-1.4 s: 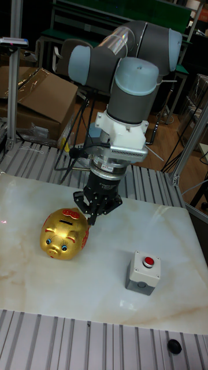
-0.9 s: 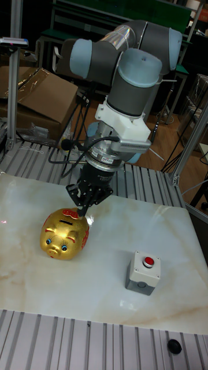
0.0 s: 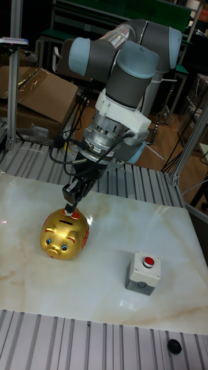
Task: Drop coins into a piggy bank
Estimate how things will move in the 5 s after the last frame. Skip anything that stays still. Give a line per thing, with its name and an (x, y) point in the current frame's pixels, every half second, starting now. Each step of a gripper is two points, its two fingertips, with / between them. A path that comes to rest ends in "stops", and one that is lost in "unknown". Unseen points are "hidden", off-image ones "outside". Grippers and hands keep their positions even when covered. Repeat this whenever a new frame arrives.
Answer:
silver coin: (69, 212) (69, 212) (70, 213) (69, 215) (69, 216) (68, 217) (68, 219) (68, 220) (67, 221) (67, 222) hidden
black robot gripper: (68, 211)/(70, 211) (69, 212)/(70, 211) (70, 213)/(70, 211) (70, 214)/(70, 213) (69, 216)/(70, 214) (68, 217)/(69, 216) (68, 219)/(68, 217) (67, 220)/(68, 218) (67, 221)/(68, 219) (67, 222)/(67, 220) (64, 222)/(66, 218)

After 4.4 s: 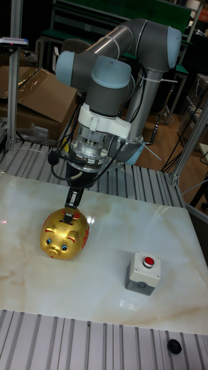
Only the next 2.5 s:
black robot gripper: (67, 222)/(68, 220) (65, 222)/(67, 218) (65, 222)/(68, 216) (75, 219)/(78, 216) (85, 217)/(88, 216) (91, 215)/(94, 216)

